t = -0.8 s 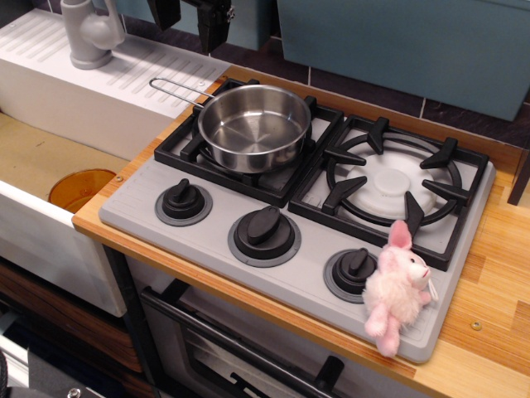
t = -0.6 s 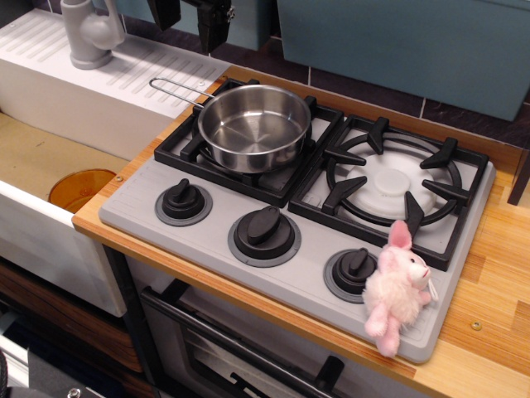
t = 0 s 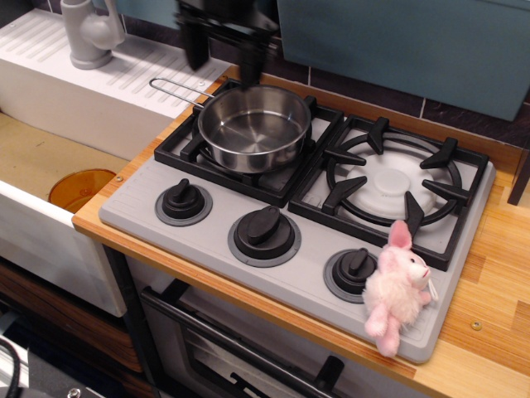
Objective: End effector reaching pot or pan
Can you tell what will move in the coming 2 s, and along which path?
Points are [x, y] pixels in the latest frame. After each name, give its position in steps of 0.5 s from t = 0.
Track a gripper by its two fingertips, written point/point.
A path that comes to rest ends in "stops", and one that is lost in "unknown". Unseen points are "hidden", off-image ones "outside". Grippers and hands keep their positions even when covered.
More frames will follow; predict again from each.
black robot gripper: [196, 69]/[247, 90] [243, 67]/[299, 88] [263, 70]/[322, 90] [283, 72]/[345, 92] [295, 74]/[359, 93]

